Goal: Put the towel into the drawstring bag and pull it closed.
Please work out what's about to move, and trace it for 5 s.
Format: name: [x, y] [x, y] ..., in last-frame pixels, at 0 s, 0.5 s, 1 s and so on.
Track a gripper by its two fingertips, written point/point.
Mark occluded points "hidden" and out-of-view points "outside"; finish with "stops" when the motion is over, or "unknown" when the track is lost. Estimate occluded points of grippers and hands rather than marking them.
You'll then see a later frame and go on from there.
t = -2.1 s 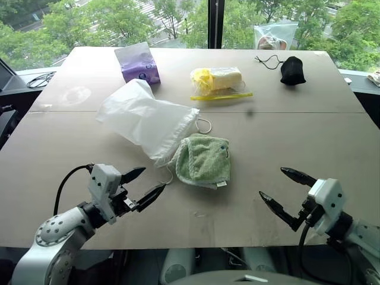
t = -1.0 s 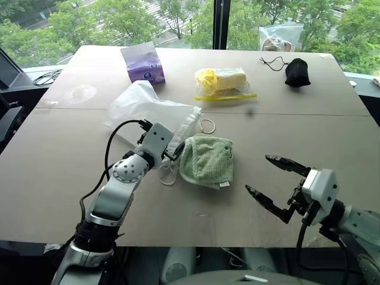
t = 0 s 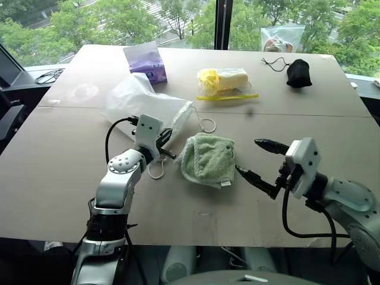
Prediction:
white drawstring bag: [145, 112] [149, 116] [142, 113] [140, 109] [146, 113] [153, 118] [156, 122] [180, 121] [180, 112] [176, 104] [174, 94]
green towel: [207, 160] [205, 160] [204, 160] [204, 160] [202, 160] [205, 157] [216, 150] [199, 154] [205, 151] [212, 143] [217, 137]
left gripper: [169, 128]/[172, 129] [159, 121]/[161, 122] [162, 135]/[164, 135] [158, 132]/[161, 134] [161, 127]/[164, 128] [172, 128]/[174, 130] [179, 133]/[181, 134] [194, 135]/[196, 137] [197, 139]/[199, 140] [198, 145]/[200, 147] [204, 149]/[206, 151]
right gripper: [254, 140]/[235, 166] [240, 145]/[225, 173] [242, 145]/[226, 173] [242, 140]/[226, 167] [224, 150]/[213, 165] [213, 155]/[208, 161] [221, 152]/[218, 155] [199, 157]/[198, 159] [205, 150]/[203, 152] [210, 141]/[208, 144] [216, 133]/[213, 136]

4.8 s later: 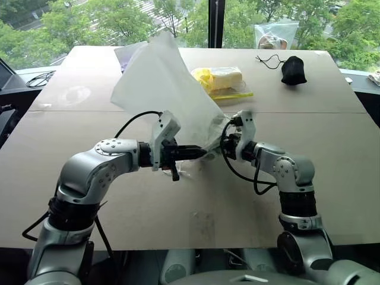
white drawstring bag: [170, 95] [179, 93] [178, 104] [172, 107] [169, 106] [166, 110] [164, 114] [168, 110] [183, 98] [196, 103] [192, 114]
green towel: [216, 138] [219, 135] [210, 148] [206, 152] [206, 145] [203, 143] [201, 141] [203, 148] [205, 131] [211, 122] [202, 128]
left gripper: [205, 150]/[207, 152] [202, 148]/[204, 150] [217, 140]/[219, 142] [213, 152]/[215, 153] [205, 152]/[208, 154] [199, 146]/[201, 148] [199, 139]/[201, 140] [212, 134]/[214, 136] [213, 151]/[215, 152] [207, 146]/[209, 147] [211, 140]/[214, 142]
right gripper: [213, 136]/[210, 138] [220, 129]/[218, 132] [209, 142]/[207, 145] [204, 147]/[202, 149] [205, 142]/[203, 145] [204, 143]/[202, 145] [202, 145]/[200, 147] [201, 146]/[200, 148] [207, 131]/[206, 134] [216, 124]/[214, 126] [213, 128]/[207, 133]

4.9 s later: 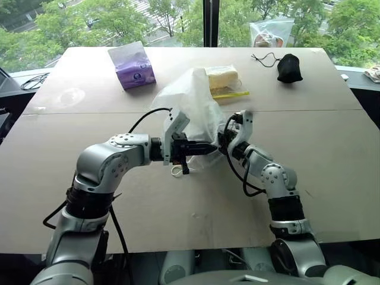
white drawstring bag: [191, 115] [195, 109] [191, 109] [184, 109] [186, 110] [188, 110] [208, 101] [228, 92] [239, 90] [228, 126] [223, 140]
green towel: [202, 128] [202, 126] [198, 127] [191, 128] [192, 126] [192, 126] [212, 116] [232, 107] [241, 103] [230, 127] [226, 136]
left gripper: [216, 146]/[218, 148] [194, 118]/[197, 121] [188, 114]/[191, 118] [176, 106]/[182, 113] [163, 156]/[173, 165] [175, 147]/[178, 148] [144, 111]/[147, 113] [113, 76]/[116, 77] [94, 48]/[98, 50] [140, 129]/[147, 138] [151, 157]/[165, 174]
right gripper: [208, 126]/[206, 129] [229, 137]/[211, 149] [234, 129]/[225, 135] [237, 122]/[235, 123] [230, 126]/[227, 128] [233, 127]/[231, 129] outside outside outside [292, 177]/[279, 194] [299, 177]/[284, 197]

